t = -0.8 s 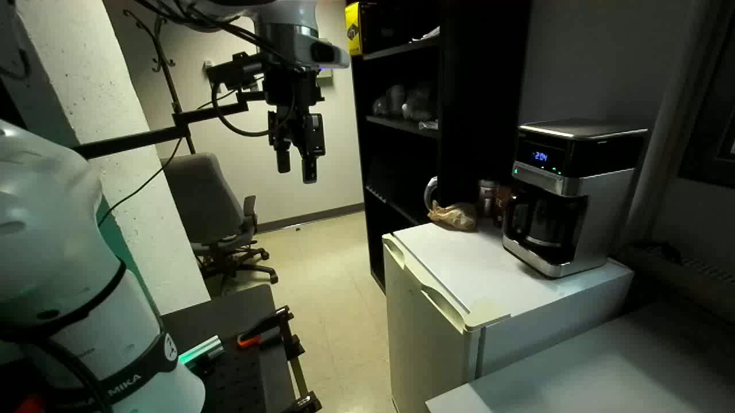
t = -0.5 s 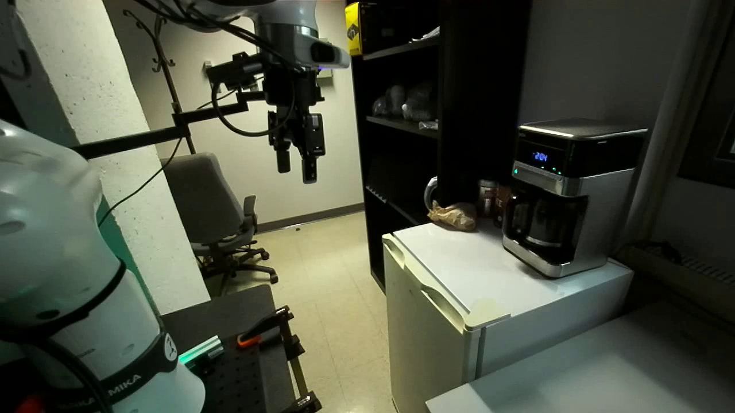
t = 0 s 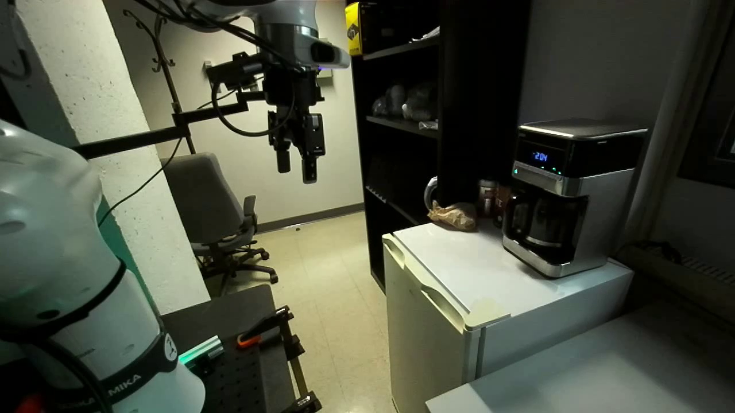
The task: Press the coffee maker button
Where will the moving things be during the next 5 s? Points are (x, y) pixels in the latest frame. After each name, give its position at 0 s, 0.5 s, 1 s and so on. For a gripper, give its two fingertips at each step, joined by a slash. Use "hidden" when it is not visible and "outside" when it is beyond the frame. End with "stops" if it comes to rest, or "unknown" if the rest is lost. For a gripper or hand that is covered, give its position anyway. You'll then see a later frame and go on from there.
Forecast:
gripper: (312, 183)/(288, 173) (314, 183)/(290, 174) (351, 181)/(323, 176) (397, 180)/(373, 178) (444, 185)/(439, 186) (490, 172)/(489, 172) (511, 162)/(510, 162) (506, 170)/(506, 170) stops

